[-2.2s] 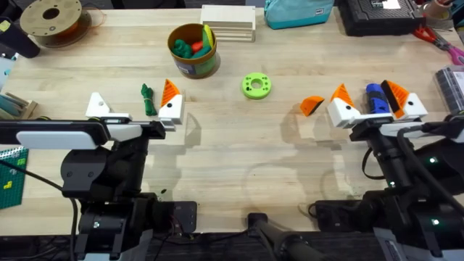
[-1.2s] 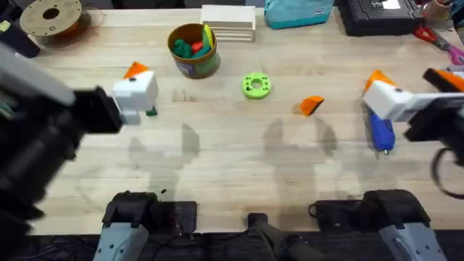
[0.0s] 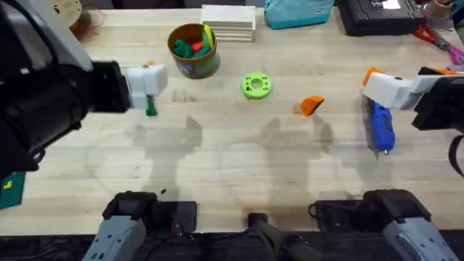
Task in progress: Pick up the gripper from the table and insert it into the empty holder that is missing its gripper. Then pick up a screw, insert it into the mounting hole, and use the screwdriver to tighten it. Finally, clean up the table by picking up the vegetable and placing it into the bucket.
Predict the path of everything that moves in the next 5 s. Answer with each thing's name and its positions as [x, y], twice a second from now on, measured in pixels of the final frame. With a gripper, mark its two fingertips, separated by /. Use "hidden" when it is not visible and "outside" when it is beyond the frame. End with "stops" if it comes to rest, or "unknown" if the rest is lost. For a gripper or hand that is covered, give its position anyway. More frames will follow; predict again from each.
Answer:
orange gripper fingertip: [312, 105] [312, 105] [312, 105] [312, 105] [312, 105] [312, 105] [312, 105] hidden [309, 103] [303, 76] [247, 96]
left gripper: [86, 68]/[152, 63] [120, 41]/[204, 55] [167, 83]/[235, 109] [173, 94]/[233, 112] [177, 95]/[235, 115] [194, 101]/[247, 134] [198, 102]/[250, 139] stops
right gripper: [372, 69]/[423, 69] [372, 69]/[423, 69] [372, 69]/[423, 69] [372, 69]/[423, 69] [372, 69]/[423, 69] [372, 69]/[423, 69] [306, 110]/[341, 96] [299, 116]/[325, 101] [307, 105]/[314, 101] [297, 76]/[302, 78] [248, 93]/[252, 98]

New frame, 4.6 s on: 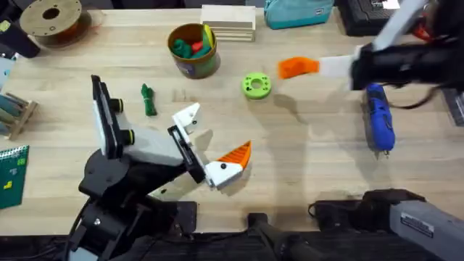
orange gripper fingertip: [293, 68] [235, 103] [220, 112] [212, 114] [206, 113] [201, 111] [200, 111] [206, 115] stops
left gripper: [199, 103]/[251, 141] [199, 103]/[251, 141] [199, 103]/[251, 141] [197, 102]/[250, 139] [201, 101]/[247, 136] [206, 101]/[245, 132] [213, 103]/[246, 133] [223, 108]/[251, 142] [228, 110]/[253, 146] stops
right gripper: [289, 66]/[291, 71] [238, 99]/[242, 105] [224, 108]/[229, 114] [217, 109]/[222, 115] [208, 109]/[213, 115] [199, 108]/[205, 115] [196, 103]/[202, 111] [201, 89]/[208, 103] [222, 48]/[232, 66] [236, 52]/[252, 55] [239, 75]/[255, 68]

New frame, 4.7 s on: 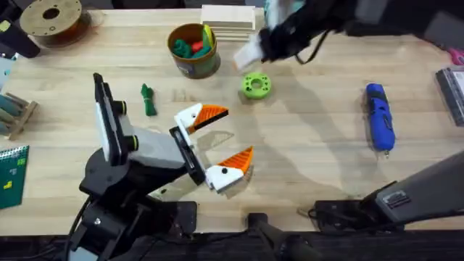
small black screw: [249, 88] hidden hidden hidden hidden hidden [195, 89] [194, 107] hidden hidden hidden
right gripper: [237, 70]/[256, 63] [240, 77]/[254, 72] [244, 84]/[252, 81] [243, 90]/[247, 87] [225, 88]/[229, 86] [208, 86]/[212, 85] [193, 88]/[197, 87] [192, 106]/[196, 104] [191, 115]/[195, 113] [190, 120]/[197, 113] [188, 126]/[200, 110]

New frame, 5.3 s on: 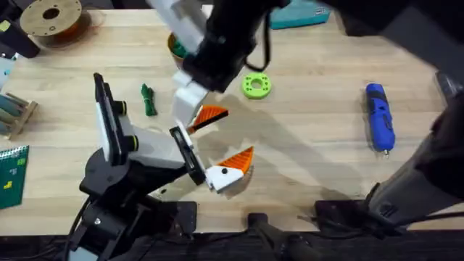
orange gripper fingertip: [208, 117] [212, 124] [216, 130] stops
blue electric screwdriver: [380, 119] [380, 119] [380, 119] [380, 119] [380, 119] [380, 119] [380, 119] [388, 104] [384, 85] [325, 65] [266, 45]
left gripper: [228, 111]/[253, 146] [233, 118]/[247, 137] [237, 124]/[241, 129] stops
right gripper: [187, 126]/[205, 98] [234, 139]/[253, 107] [281, 143]/[302, 112] [328, 117]/[356, 103] [366, 97]/[398, 96] [363, 102]/[392, 101] [361, 107]/[387, 106] [373, 89]/[397, 89] [374, 65]/[396, 65] [320, 36]/[340, 34] [265, 7]/[284, 2]

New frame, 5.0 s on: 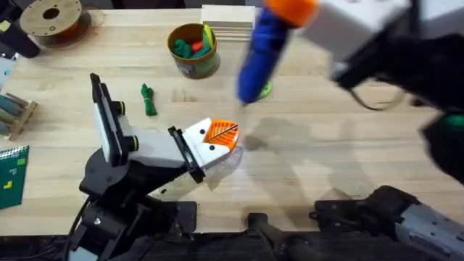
orange gripper fingertip: [219, 130] [219, 130] [219, 130] [219, 130] [219, 130] [219, 130] [219, 130] [219, 130] [214, 125] [206, 115] hidden
small black screw: [202, 131] [202, 131] [202, 131] [202, 131] [202, 131] [202, 131] [202, 131] [202, 131] [198, 125] [191, 114] hidden
blue electric screwdriver: [266, 45] [232, 51] [199, 58] [199, 59] [198, 45] [226, 31] [286, 42] hidden hidden hidden hidden
left gripper: [238, 125]/[239, 127] [238, 125]/[239, 127] [238, 125]/[239, 127] [238, 125]/[239, 127] [238, 125]/[239, 127] [238, 125]/[239, 127] [238, 125]/[239, 127] [238, 125]/[239, 127] [233, 119]/[244, 133] [225, 109]/[252, 144] [181, 98]/[222, 113]
right gripper: [265, 7]/[284, 2] [222, 24]/[243, 9] [179, 41]/[201, 16] [179, 43]/[201, 19] [179, 25]/[204, 3] [212, 9]/[233, 0] [274, 36]/[285, 26] [301, 73]/[305, 56] [293, 89]/[302, 61] [281, 99]/[303, 55] [279, 97]/[305, 55]

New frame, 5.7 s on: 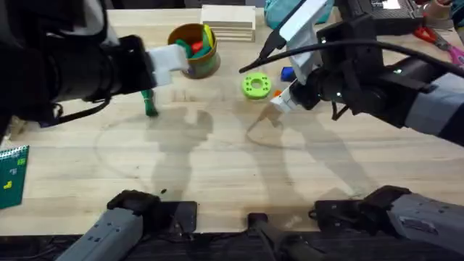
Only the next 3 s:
orange gripper fingertip: hidden [99, 93] [123, 96] [138, 90] [141, 52] [168, 35] [172, 30]
green toy vegetable: [149, 100] [149, 100] [149, 100] [149, 94] [153, 59] [178, 46] [190, 43]
left gripper: [120, 82]/[181, 70] [104, 97]/[148, 85] [130, 102]/[160, 95] [144, 95]/[155, 94] [147, 58]/[159, 58] [173, 42]/[184, 41] [177, 36]/[205, 34]

